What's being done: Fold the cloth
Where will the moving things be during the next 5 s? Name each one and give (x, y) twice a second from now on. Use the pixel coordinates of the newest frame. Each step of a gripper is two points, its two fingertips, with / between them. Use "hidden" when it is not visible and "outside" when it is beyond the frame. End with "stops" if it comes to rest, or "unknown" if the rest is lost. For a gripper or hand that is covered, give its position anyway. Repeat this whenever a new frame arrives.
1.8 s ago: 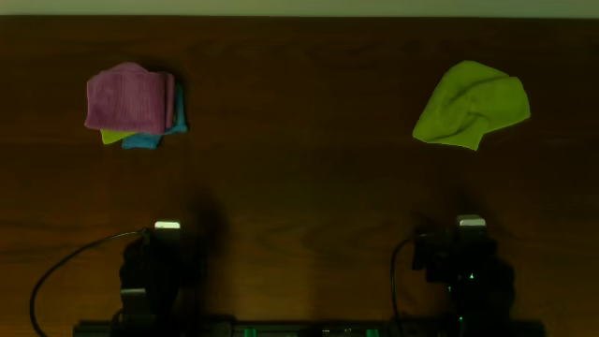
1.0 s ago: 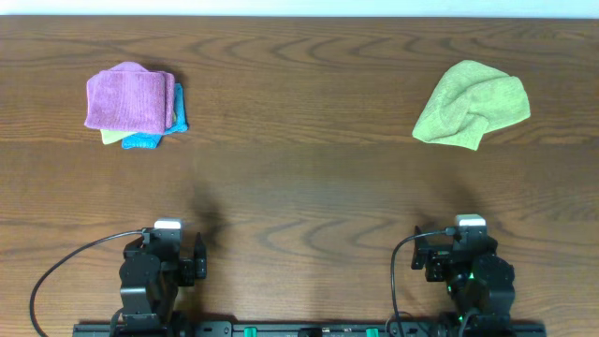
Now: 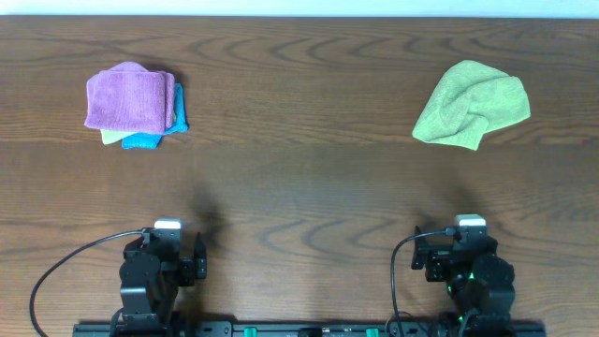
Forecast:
green cloth: (470, 106) (470, 106) (470, 106) (470, 106) (470, 106) (470, 106) (470, 106) (470, 106) (469, 106) (464, 111) (420, 117)
robot's right gripper: (417, 229)/(466, 227) (417, 228)/(466, 226) (429, 212)/(479, 216) (473, 147)/(525, 166) (487, 103)/(534, 124) (474, 101)/(514, 121) (478, 110)/(514, 131) (470, 114)/(497, 136) (476, 125)/(476, 125) (473, 115)/(473, 115) (400, 115)/(400, 115)

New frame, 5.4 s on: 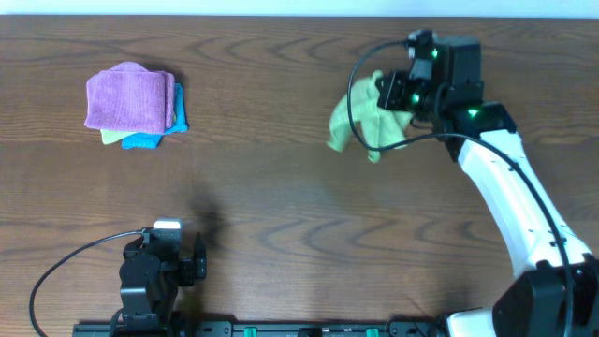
green cloth: (373, 113) (349, 102) (353, 115) (352, 124) (349, 131) (349, 131) (349, 131) (349, 131) (349, 131) (351, 133) (360, 142)
robot's right gripper: (378, 79)/(378, 79) (357, 79)/(357, 79) (362, 102)/(362, 102) (323, 103)/(367, 95) (388, 110)/(432, 120) (372, 126)/(408, 142) (372, 137)/(403, 154) (375, 137)/(402, 152) (375, 138)/(402, 153) (389, 145)/(389, 146) (416, 162)/(416, 162)

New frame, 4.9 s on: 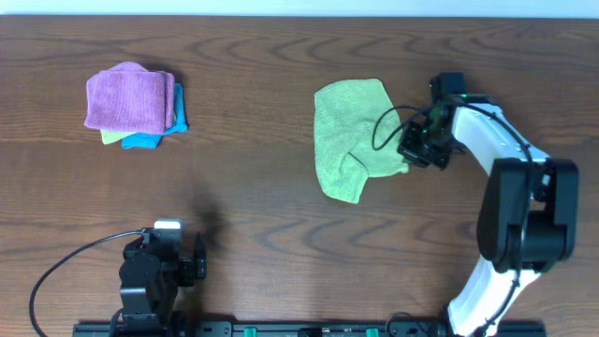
green cloth: (356, 137) (379, 165) (397, 171) (400, 173) stops
robot's left gripper: (150, 236)/(196, 236) (150, 236)/(196, 236) (150, 236)/(196, 236) (150, 236)/(196, 236) (150, 236)/(196, 236) (144, 235)/(191, 238) (144, 208)/(193, 205) (199, 100)/(237, 99) (279, 99)/(304, 86) (315, 132)/(340, 117) (333, 149)/(363, 142)
robot's right gripper: (408, 161)/(408, 161) (446, 185)/(446, 185) (474, 206)/(484, 209) (459, 182)/(488, 193) (400, 131)/(428, 134) (378, 131)/(405, 131) (378, 135)/(404, 135) (397, 121)/(423, 125) (451, 119)/(477, 129) stops

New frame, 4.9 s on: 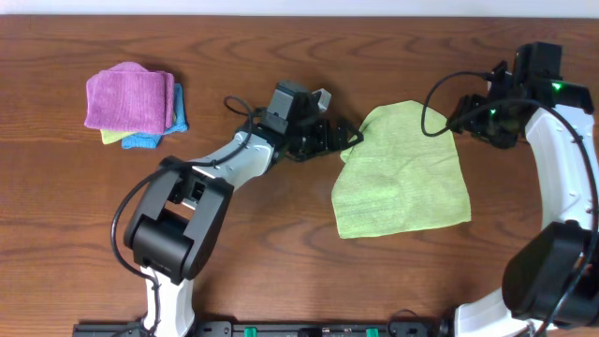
green cloth: (402, 174) (402, 174) (402, 174) (402, 174) (402, 174) (402, 174) (398, 172) (389, 167) (376, 160) (358, 149) (347, 143)
robot's left gripper: (332, 146)/(362, 137) (334, 149)/(365, 146) (334, 141)/(365, 133) (333, 135)/(365, 126) (338, 141)/(372, 135) (350, 144)/(364, 142) (350, 148)/(358, 148) (346, 144)/(348, 144) (322, 128)/(323, 128) (301, 110)/(301, 110) (263, 105)/(289, 92)
robot's right gripper: (448, 122)/(474, 133) (447, 122)/(473, 132) (446, 122)/(473, 132) (446, 119)/(471, 129) (445, 118)/(471, 129) (445, 118)/(471, 129) (445, 118)/(471, 129) (445, 118)/(471, 129) (442, 130)/(465, 139) (414, 151)/(435, 157) (404, 150)/(426, 155)

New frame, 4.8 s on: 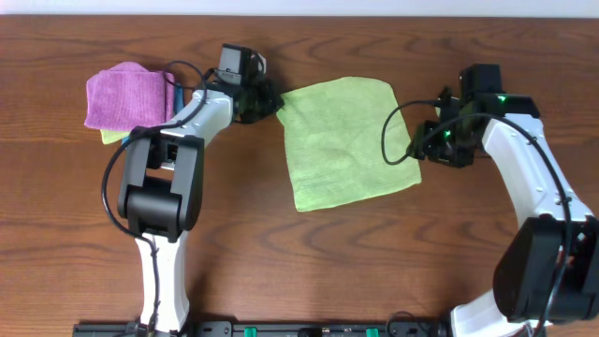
robot's left gripper: (280, 103)/(281, 102) (250, 96)/(280, 79) (242, 120)/(275, 98) (252, 158)/(288, 135) (269, 195)/(296, 164) (270, 209)/(290, 175) (284, 208)/(301, 175) (294, 206)/(309, 172) (294, 206)/(309, 172) (299, 206)/(311, 180) (303, 200)/(304, 199)
robot's right gripper: (407, 152)/(429, 157) (405, 145)/(428, 149) (427, 153)/(451, 161) (428, 161)/(452, 169) (420, 168)/(442, 177) (415, 164)/(435, 174) (416, 162)/(434, 172) (406, 162)/(424, 171) (403, 168)/(420, 178) stops

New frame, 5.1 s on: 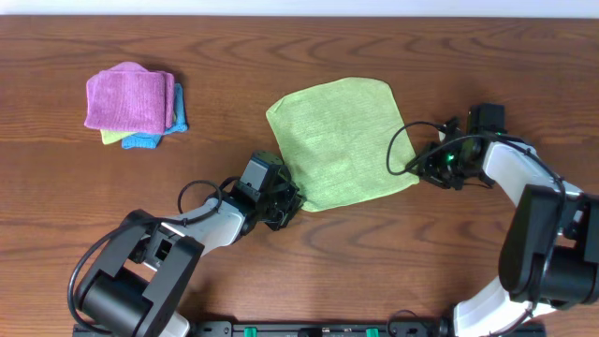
green cloth: (343, 143) (343, 143) (347, 151) (349, 154) (350, 149) (350, 144) (346, 137) (343, 133) stops
robot's left gripper: (303, 200)/(304, 199) (307, 193)/(308, 192) (299, 191)/(300, 190) (306, 206)/(306, 206) (303, 198)/(304, 198) (293, 172)/(293, 171) (284, 146)/(285, 145) (283, 129)/(283, 129) (292, 108)/(292, 107) (290, 108)/(291, 108) (279, 112)/(292, 100)
robot's right gripper: (408, 168)/(417, 173) (408, 177)/(408, 177) (416, 186)/(416, 186) (415, 202)/(415, 202) (417, 182)/(417, 182) (418, 154)/(418, 154) (410, 142)/(410, 142) (410, 136)/(410, 136) (412, 126)/(412, 126) (409, 123)/(409, 123) (394, 120)/(415, 127)

